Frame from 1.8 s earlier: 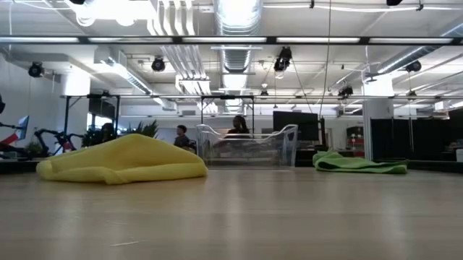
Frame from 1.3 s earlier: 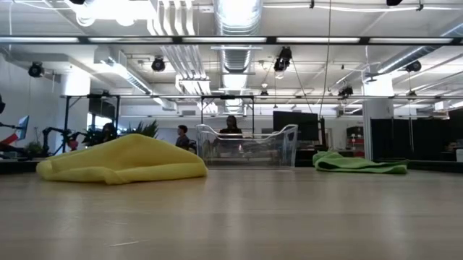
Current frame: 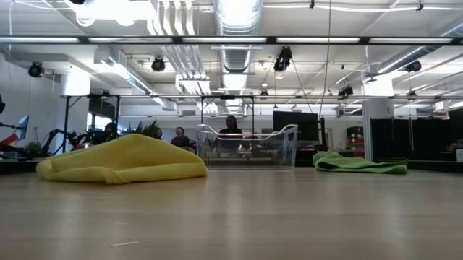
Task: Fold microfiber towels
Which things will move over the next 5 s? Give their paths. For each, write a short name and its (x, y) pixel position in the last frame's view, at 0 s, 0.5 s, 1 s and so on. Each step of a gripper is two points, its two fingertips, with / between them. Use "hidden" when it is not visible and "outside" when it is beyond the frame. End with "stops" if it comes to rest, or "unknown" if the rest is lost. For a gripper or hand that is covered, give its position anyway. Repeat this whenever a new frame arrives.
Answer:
robot's left gripper: outside outside outside outside outside outside outside outside outside outside (98, 59)/(98, 59)
robot's right gripper: outside outside outside outside outside (207, 5)/(208, 7) (207, 50)/(207, 51) (176, 33)/(179, 41) (167, 12)/(175, 36) (171, 22)/(179, 41) (187, 41)/(193, 54)

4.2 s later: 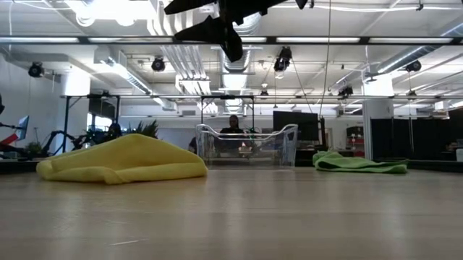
robot's left gripper: outside (103, 20)/(103, 20) (93, 82)/(93, 82) (87, 124)/(87, 124) (78, 144)/(78, 144) (61, 133)/(61, 133) (64, 106)/(64, 106) (63, 102)/(63, 102) (63, 102)/(63, 102) (63, 102)/(63, 102) (62, 106)/(62, 106)
robot's right gripper: (167, 15)/(176, 37) (179, 38)/(187, 54) (201, 38)/(205, 49) (211, 61)/(214, 69) (200, 73)/(204, 82) (147, 94)/(153, 104) (126, 140)/(133, 143) (125, 120)/(132, 124) (132, 137)/(135, 139) (130, 136)/(135, 139) (134, 149)/(145, 154)

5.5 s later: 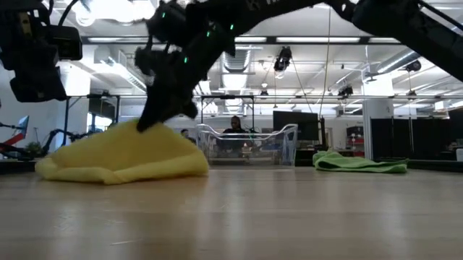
yellow microfiber towel: (126, 155) (170, 91) (208, 44) (220, 64) (231, 85) (239, 106) (242, 126) (245, 142) (247, 143) (247, 140) (246, 124)
robot's left gripper: (62, 106)/(62, 106) (90, 81)/(90, 81) (149, 15)/(149, 15) (159, 8)/(159, 8) outside (144, 5)/(144, 5) (154, 26)/(154, 26) (161, 23)/(161, 23) stops
robot's right gripper: (141, 125)/(141, 125) (184, 22)/(184, 22) outside (251, 8)/(251, 8) (229, 9)/(229, 9) (275, 88)/(275, 88) (241, 100)/(247, 110) (254, 76)/(257, 86) (313, 56)/(305, 77) (282, 153)/(276, 155) (267, 185)/(266, 185)

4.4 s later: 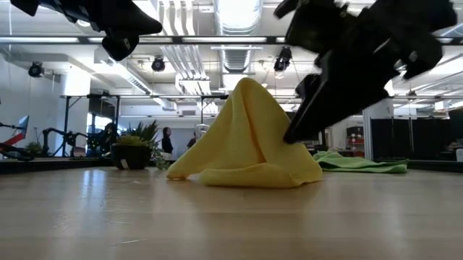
yellow microfiber towel: (247, 143) (246, 127) (245, 112) (232, 105) (196, 106) (231, 109) (229, 107) (223, 99) (225, 97) (228, 97) (183, 85)
robot's left gripper: (161, 29)/(161, 29) (161, 25)/(161, 25) (161, 25)/(161, 25) outside outside outside (226, 1)/outside (206, 48)/(203, 42) (182, 88)/(182, 88) (168, 20)/(168, 20) outside
robot's right gripper: (295, 139)/(287, 142) (261, 183)/(259, 183) (263, 103)/(263, 103) outside outside outside outside outside outside outside outside

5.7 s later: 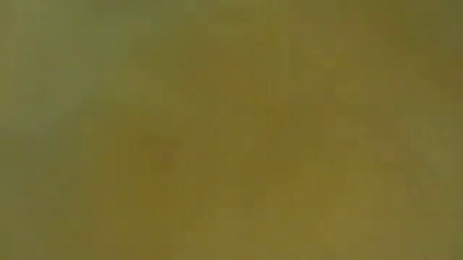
yellow microfiber towel: (231, 130) (225, 175) (218, 192) (212, 190) stops
robot's left gripper: outside (168, 101)/(168, 101) (170, 163)/(170, 163) (184, 135)/(185, 136) (164, 52)/(166, 45) (129, 48)/(128, 42) (125, 28)/(123, 22) outside (60, 19)/(55, 14) (24, 113)/outside (6, 166)/outside
robot's right gripper: outside (318, 100)/(318, 100) (311, 135)/(311, 135) (297, 126)/(299, 128) (294, 32)/(295, 42) (337, 25)/(335, 33) outside outside outside outside outside

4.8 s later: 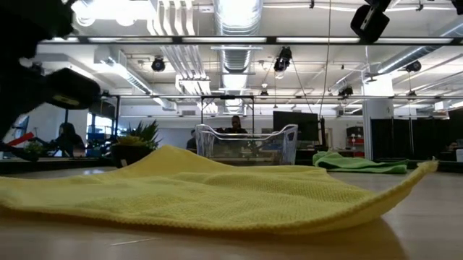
yellow microfiber towel: (210, 191) (208, 192) (206, 194) (205, 194) (205, 194) (201, 196) (215, 113) (226, 89) (235, 85) (244, 86) (256, 108)
robot's left gripper: outside outside outside outside outside outside (69, 45)/(69, 45) outside outside (170, 11)/(170, 11) (139, 29)/(139, 29)
robot's right gripper: outside outside outside outside outside/(392, 56) (456, 236)/(390, 219) (340, 30)/(340, 30) outside outside outside (363, 17)/(363, 17)

